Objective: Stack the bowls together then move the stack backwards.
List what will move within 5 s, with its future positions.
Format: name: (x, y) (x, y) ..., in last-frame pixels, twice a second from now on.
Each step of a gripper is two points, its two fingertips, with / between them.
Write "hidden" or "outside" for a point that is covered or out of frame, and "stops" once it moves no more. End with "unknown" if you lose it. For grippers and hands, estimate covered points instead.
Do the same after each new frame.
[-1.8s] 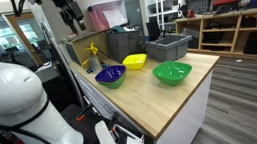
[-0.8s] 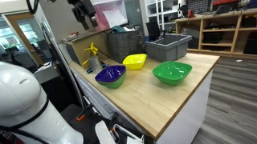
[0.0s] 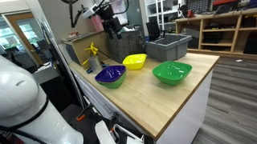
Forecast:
gripper: (120, 38)/(112, 39) (128, 48)/(120, 47) (136, 44)/(128, 44) (142, 41)/(134, 42) (142, 42)/(133, 42) (152, 42)/(142, 43) (156, 50)/(145, 50) (157, 59)/(146, 59) (160, 66)/(149, 65) (163, 71)/(151, 70) (160, 74)/(151, 73)

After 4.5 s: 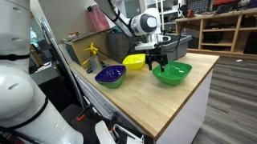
green bowl: (172, 73) (173, 73) (175, 74) (177, 76) (171, 71) (161, 69) (152, 68) (146, 67) (143, 66) (141, 63) (140, 59)
gripper: (163, 72)/(151, 70) (160, 74)/(152, 73) (158, 74)/(156, 74) (158, 70)/(158, 70) (155, 64)/(154, 64) (144, 63)/(143, 63) (134, 65)/(133, 65) (129, 63)/(129, 63) (125, 64)/(124, 64) (125, 61)/(124, 61) (123, 58)/(123, 58)

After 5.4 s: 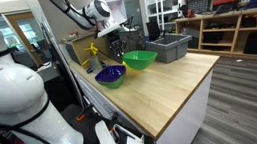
green bowl: (140, 60) (128, 60) (121, 62) (116, 65) (112, 68) (111, 72) (110, 74) stops
gripper: (123, 59)/(123, 59) (113, 61)/(112, 61) (104, 62)/(104, 62) (101, 65)/(100, 65) (97, 71)/(96, 71) (97, 72)/(95, 73) (98, 68)/(91, 73) (98, 61)/(87, 67) (103, 53)/(93, 59) (108, 46)/(98, 51) (108, 41)/(99, 46)

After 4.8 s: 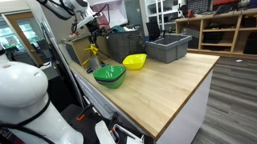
yellow bowl: (135, 62) (135, 62) (135, 62) (135, 62) (135, 62) (135, 62) (135, 62) (135, 62) (136, 62) (137, 57) (133, 51)
gripper: (108, 43)/(99, 48) (108, 39)/(99, 44) (113, 37)/(103, 42) (121, 43)/(111, 47) (125, 50)/(115, 54) (127, 56)/(117, 60) (128, 62)/(119, 66) (128, 66)/(122, 69) (126, 65)/(125, 66) (127, 60)/(126, 60) (122, 54)/(121, 54)

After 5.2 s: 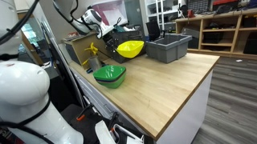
yellow bowl: (131, 49) (124, 50) (120, 54) (117, 58) (113, 65) (110, 69) (110, 73) (110, 73) (110, 73) (110, 73) (113, 72)
gripper: (119, 53)/(118, 53) (112, 54)/(111, 54) (108, 58)/(107, 58) (103, 62)/(102, 62) (99, 68)/(98, 69) (95, 70)/(93, 70) (96, 66)/(89, 69) (93, 63)/(81, 68) (88, 72)/(81, 74) (90, 78)/(90, 79) (103, 78)/(103, 78)

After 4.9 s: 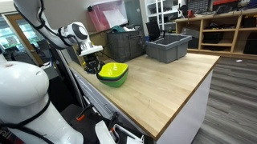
green bowl: (113, 74) (116, 73) (116, 72) (118, 72) (123, 69) (126, 68) stops
yellow bowl: (112, 72) (116, 71) (116, 70) (117, 70) (123, 67) (126, 66) stops
nested purple, orange and green bowls: (114, 76) (117, 75) (117, 74) (118, 74) (124, 72) (126, 70) stops
gripper: (99, 78)/(99, 78) (109, 76)/(109, 76) (102, 79)/(102, 79) (101, 77)/(101, 77) (108, 72)/(108, 72) (109, 68)/(109, 68) (106, 61)/(105, 61) (110, 60)/(110, 60) (112, 64)/(112, 64) (114, 68)/(114, 68) (113, 66)/(113, 67)

